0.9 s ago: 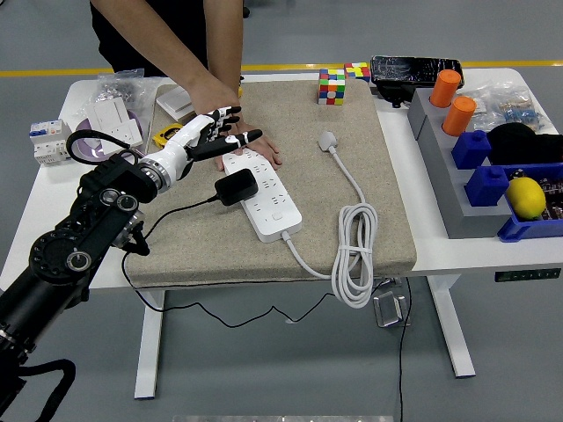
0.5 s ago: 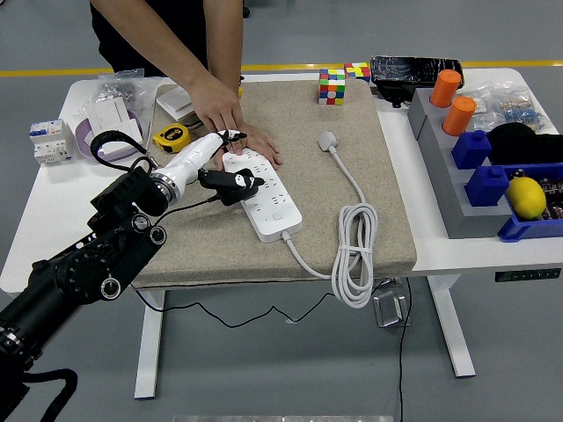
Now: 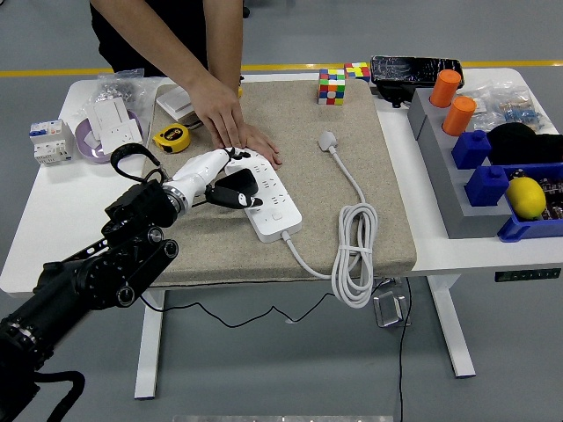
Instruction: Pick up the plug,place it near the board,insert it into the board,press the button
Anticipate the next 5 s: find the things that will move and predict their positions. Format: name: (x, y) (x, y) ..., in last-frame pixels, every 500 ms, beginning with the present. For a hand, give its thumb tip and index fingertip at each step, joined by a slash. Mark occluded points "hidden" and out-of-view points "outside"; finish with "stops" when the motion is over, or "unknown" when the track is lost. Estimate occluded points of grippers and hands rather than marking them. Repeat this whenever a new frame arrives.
black power adapter plug: (236, 187) (236, 187) (236, 187) (238, 186) (236, 183) (220, 171) (193, 169) (185, 198) (202, 225) (208, 237) (208, 238)
white and black robot hand: (262, 202)/(250, 156) (250, 206)/(239, 165) (245, 203)/(231, 173) (247, 201)/(230, 175) (244, 198)/(226, 174) (229, 187)/(210, 162) (203, 186)/(183, 160) (196, 213)/(177, 188) (213, 237)/(198, 212) (221, 236)/(208, 213) (196, 193)/(179, 168)
human hand on the left: (243, 141)/(238, 152) (244, 142)/(239, 153) (244, 142)/(239, 153) (244, 142)/(239, 153) (244, 142)/(239, 153) (244, 142)/(239, 153) (244, 142)/(239, 153) (244, 142)/(239, 153) (244, 142)/(239, 153) (245, 142)/(239, 153) (238, 126)/(234, 140)

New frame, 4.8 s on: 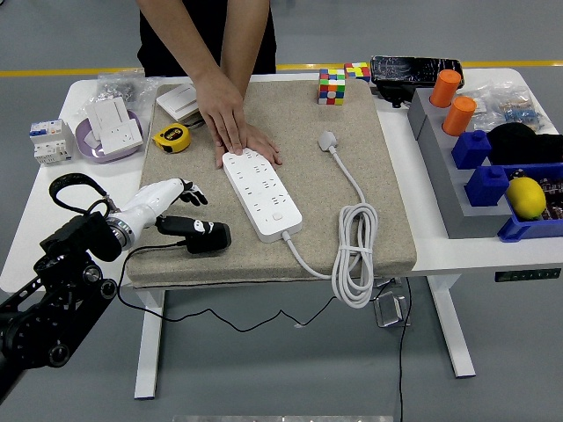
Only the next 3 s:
black power adapter plug: (208, 238) (208, 238) (208, 238) (208, 238) (208, 238) (208, 238) (189, 220)
white and black robot hand: (220, 227)/(207, 203) (160, 143)/(136, 115) (83, 103)/(59, 72) (22, 120)/(10, 91) (24, 124)/(14, 96) (19, 122)/(8, 94) (18, 121)/(7, 94)
human hand on the left: (245, 142)/(239, 153) (228, 102)/(227, 121) (200, 61)/(205, 79) (180, 37)/(186, 46) (192, 43)/(198, 49) (209, 187)/(212, 215) (197, 209)/(198, 230)
human hand on the right: (219, 167)/(275, 167) (219, 167)/(276, 168) (218, 164)/(277, 167) (227, 133)/(275, 147) (255, 78)/(267, 93) (256, 50)/(261, 60) (254, 53)/(259, 62)

